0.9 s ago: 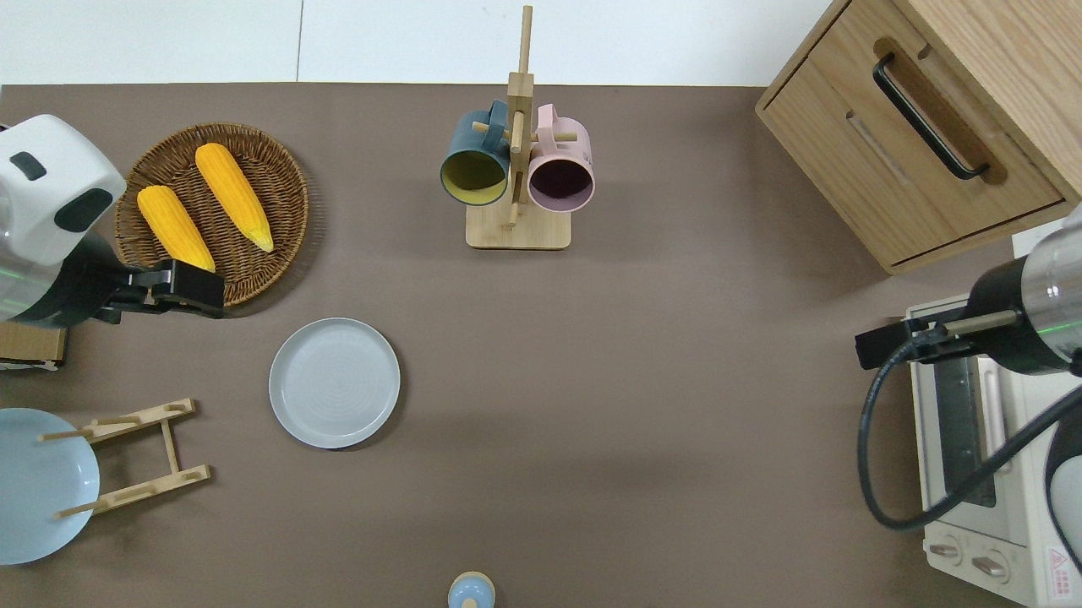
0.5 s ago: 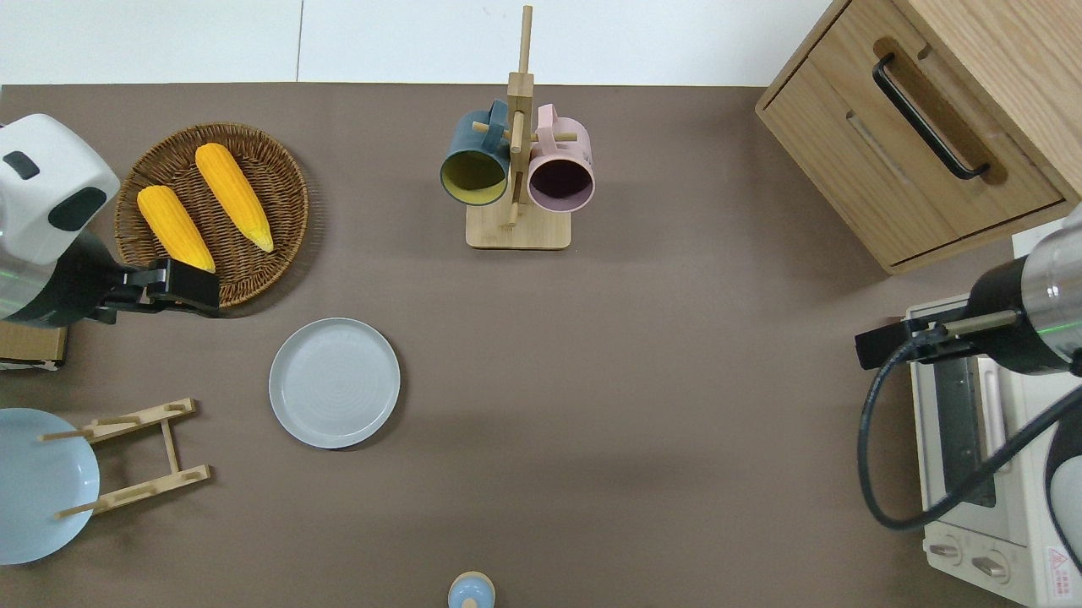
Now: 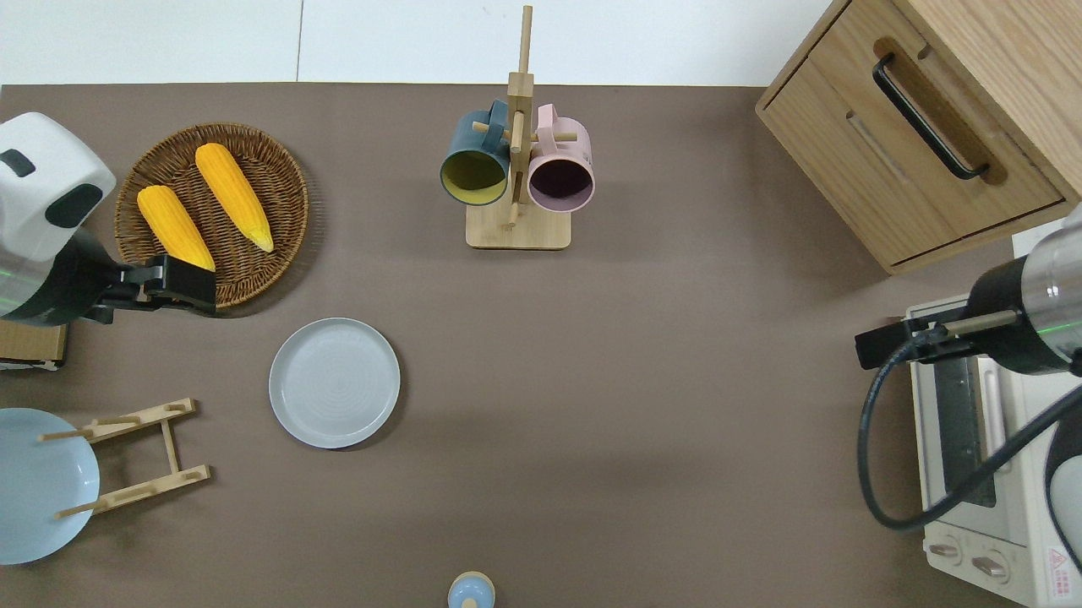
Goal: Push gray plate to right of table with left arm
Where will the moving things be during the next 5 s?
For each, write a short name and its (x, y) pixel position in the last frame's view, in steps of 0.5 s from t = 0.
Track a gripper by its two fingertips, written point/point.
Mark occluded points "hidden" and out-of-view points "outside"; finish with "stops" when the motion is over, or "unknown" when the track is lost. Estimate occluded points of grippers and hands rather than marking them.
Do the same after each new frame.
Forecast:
gray plate: (335, 383) (335, 383) (335, 383) (335, 383) (333, 381) (335, 376) (361, 371) (454, 366) (543, 364) (591, 368) (612, 365)
robot's left gripper: (209, 306)/(114, 314) (253, 317)/(173, 324) (280, 342)/(213, 353) (297, 377)/(238, 388) (284, 385)/(262, 390) (275, 385)/(272, 386) (300, 384)/(297, 385) (389, 387)/(386, 388) (494, 391)/(492, 392) (545, 399)/(543, 400) (562, 394)/(559, 396)

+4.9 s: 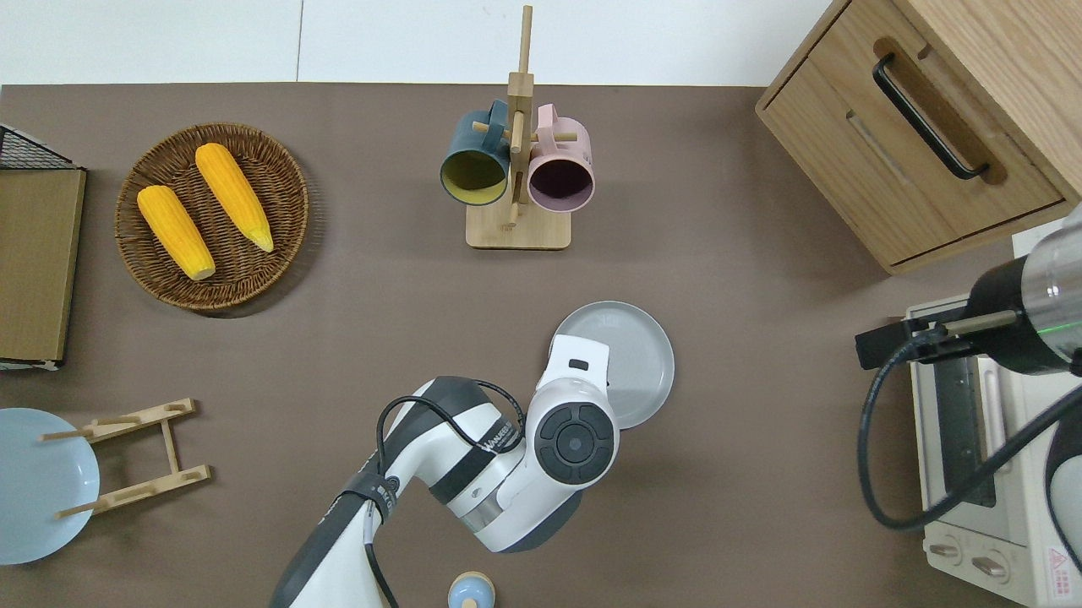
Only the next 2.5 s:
robot's left gripper: (561, 395)/(559, 396) (573, 381)/(540, 401) (579, 377)/(525, 405) (513, 357)/(448, 376) (383, 360)/(303, 374) (314, 346)/(223, 355)

